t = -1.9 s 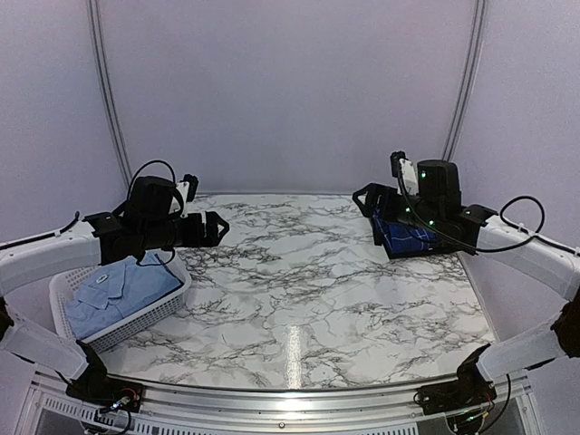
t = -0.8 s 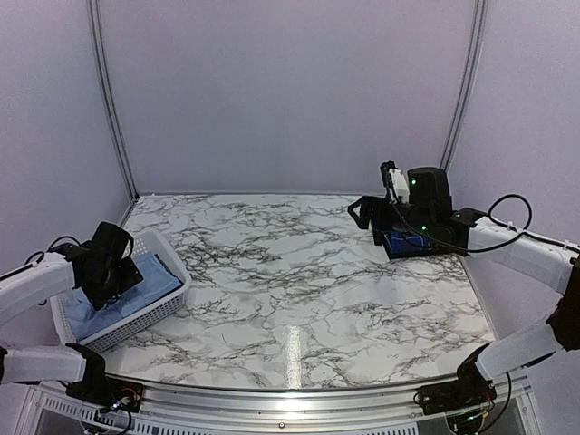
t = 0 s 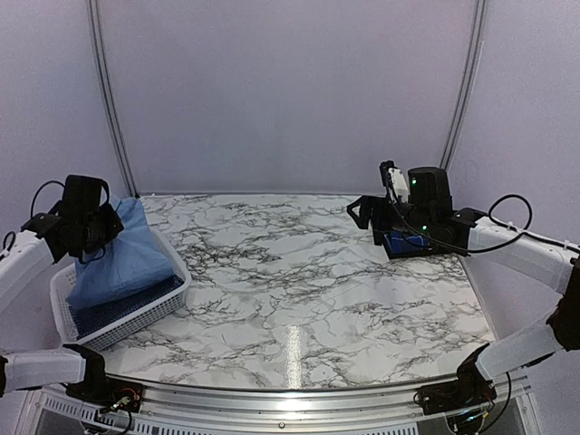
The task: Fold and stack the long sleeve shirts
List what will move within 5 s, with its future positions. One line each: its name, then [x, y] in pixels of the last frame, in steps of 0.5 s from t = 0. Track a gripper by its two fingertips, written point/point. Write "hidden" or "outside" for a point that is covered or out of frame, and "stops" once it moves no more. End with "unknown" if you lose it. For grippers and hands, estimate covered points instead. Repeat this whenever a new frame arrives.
light blue long sleeve shirt: [118, 258] [237, 117] [314, 186] [313, 235] [288, 250] [278, 257] [286, 271] [286, 282] [270, 280] stops
white plastic laundry basket: [121, 291] [121, 291] [121, 291] [121, 291] [121, 291] [121, 291] [120, 291] [115, 288] [113, 279] [117, 277] [118, 276]
folded blue small-check shirt: [124, 295] [124, 295] [124, 295] [124, 295] [124, 295] [124, 295] [123, 295] [118, 292] [117, 283] [121, 281] [122, 280]
robot's left gripper: [112, 225]/[112, 225] [216, 82]/[216, 82] [317, 153]/[317, 153] [319, 213]/[319, 213] [247, 220]/[247, 220] [232, 243]/[232, 243] [236, 249]/[237, 249] [229, 284]/[230, 284] [217, 245]/[219, 244] [222, 225]/[239, 220] [211, 216]/[238, 209]
robot's right gripper: [347, 209]/[376, 210] [356, 195]/[386, 199] [380, 188]/[410, 197] [366, 227]/[395, 229] [336, 260]/[362, 257] [326, 258]/[345, 255] [352, 261]/[352, 261] [373, 267]/[373, 267] [342, 301]/[342, 301] [316, 286]/[341, 274] [278, 245]/[300, 231]

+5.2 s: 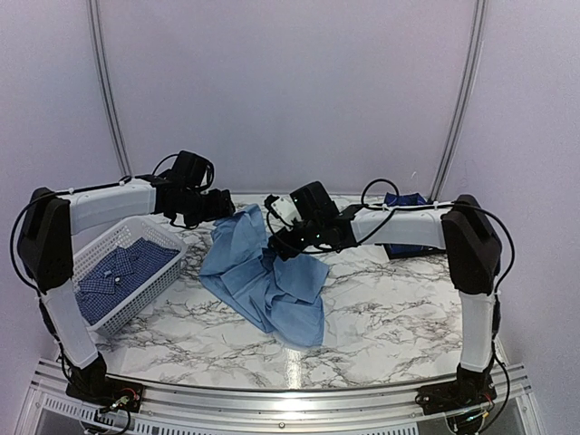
light blue long sleeve shirt: [268, 280] [269, 279] [276, 278] [301, 276] [301, 276] [302, 277] [304, 275] [306, 278] [304, 295] stops
robot's left gripper: [207, 217]/[234, 210] [212, 228]/[241, 223] [226, 246]/[252, 243] [241, 264]/[265, 266] [264, 263]/[279, 264] [265, 285]/[286, 288] [280, 290]/[280, 290] [266, 343]/[268, 345] [252, 296]/[271, 303] [254, 264]/[276, 265] [262, 257]/[277, 258]
robot's right gripper: [270, 246]/[290, 231] [263, 252]/[278, 239] [301, 233]/[301, 233] [343, 230]/[343, 230] [340, 235]/[340, 235] [341, 234]/[341, 234] [342, 230]/[342, 230] [344, 200]/[344, 200] [331, 216]/[351, 213] [316, 264]/[341, 256] [315, 269]/[342, 262]

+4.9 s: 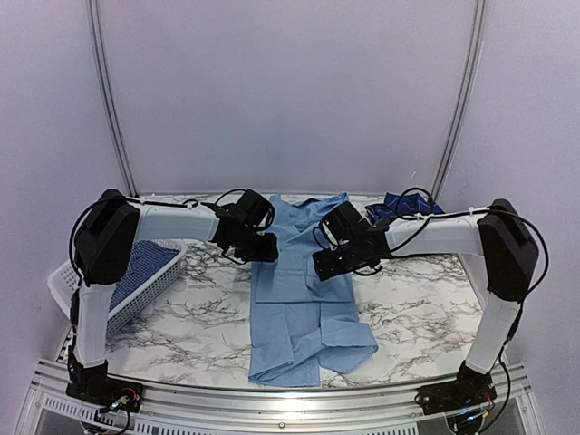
light blue long sleeve shirt: [304, 295] [305, 295] [306, 295] [306, 295] [306, 295] [306, 295] [306, 295] [306, 292] [304, 275] [305, 271] [303, 270]
robot's left gripper: [262, 256]/[277, 257] [260, 260]/[278, 260] [278, 260]/[298, 262] [289, 258]/[304, 260] [289, 255]/[293, 256] [289, 252]/[308, 255] [292, 257]/[294, 258] [272, 235]/[272, 235] [172, 159]/[172, 159] [125, 152]/[125, 152] [115, 138]/[115, 138]
robot's right gripper: [317, 269]/[342, 262] [311, 276]/[337, 268] [326, 268]/[328, 268] [336, 258]/[336, 258] [341, 253]/[341, 253] [342, 249]/[342, 249] [344, 249]/[344, 249] [352, 244]/[352, 244] [408, 178]/[408, 178] [468, 155]/[468, 155] [475, 130]/[475, 130]

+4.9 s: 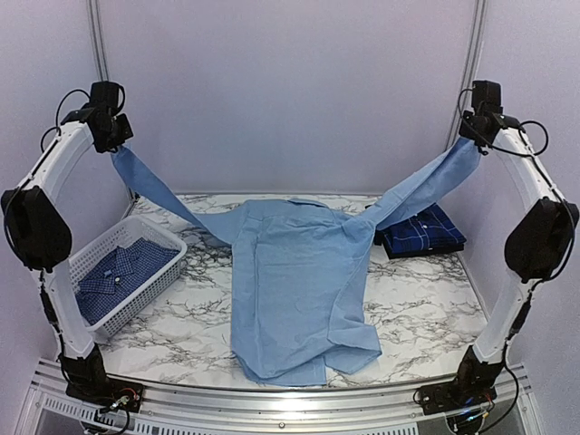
light blue long sleeve shirt: [304, 269] [300, 274] [296, 278] [295, 278] [295, 278] [286, 277] stops
robot's left gripper: [116, 138]/[116, 138] [130, 145]/[131, 145] [195, 178]/[208, 176] [257, 221]/[270, 219] [245, 233]/[255, 230] [225, 227]/[235, 223] stops
robot's right gripper: [478, 130]/[478, 130] [448, 153]/[449, 153] [405, 170]/[424, 170] [321, 215]/[337, 213] [330, 287]/[346, 283] [370, 289]/[390, 286] [313, 291]/[336, 282] [353, 336]/[376, 324] [338, 330]/[359, 319] [337, 351]/[354, 337] [345, 356]/[360, 342]

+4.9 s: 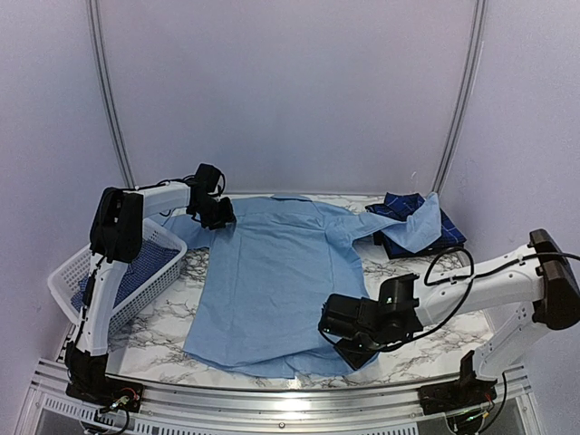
robot's left gripper: [224, 225]/[234, 221] [224, 225]/[234, 221] [224, 225]/[234, 220] [227, 224]/[243, 218] [265, 236]/[283, 232] [251, 294]/[269, 293] [235, 304]/[253, 304] [236, 304]/[253, 303] [240, 298]/[258, 297] [243, 294]/[261, 293] [242, 287]/[261, 286]
robot's right gripper: [344, 356]/[361, 341] [357, 348]/[357, 348] [363, 345]/[367, 342] [357, 300]/[380, 296] [337, 197]/[347, 200] [316, 210]/[322, 212] [325, 217]/[330, 219] [336, 216]/[342, 218] [369, 173]/[383, 177] [427, 204]/[444, 211] [428, 206]/[447, 215]

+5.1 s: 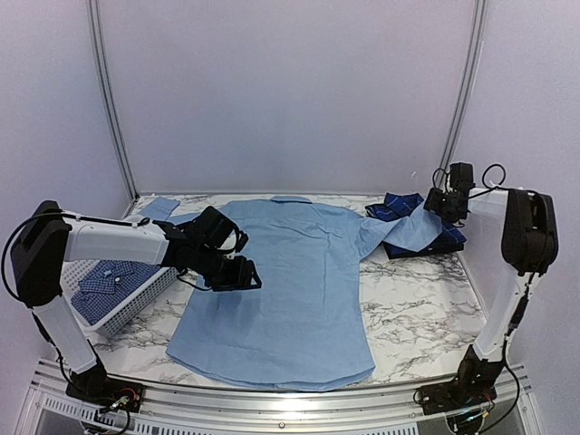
robot's left gripper: [242, 287]/[260, 286] [242, 282]/[262, 279] [253, 259]/[271, 253] [265, 238]/[278, 220] [261, 209]/[264, 181] [257, 223]/[262, 202] [254, 229]/[261, 211] [256, 231]/[260, 220] [255, 200]/[255, 200] [229, 167]/[229, 167] [217, 169]/[217, 169]
robot's right gripper: [426, 203]/[442, 211] [418, 198]/[418, 198] [379, 165]/[379, 165] [321, 191]/[321, 191] [291, 221]/[291, 221] [284, 228]/[284, 228] [275, 236]/[275, 236] [274, 237]/[274, 237] [272, 240]/[288, 224] [315, 244]/[336, 237] [354, 319]/[369, 317]

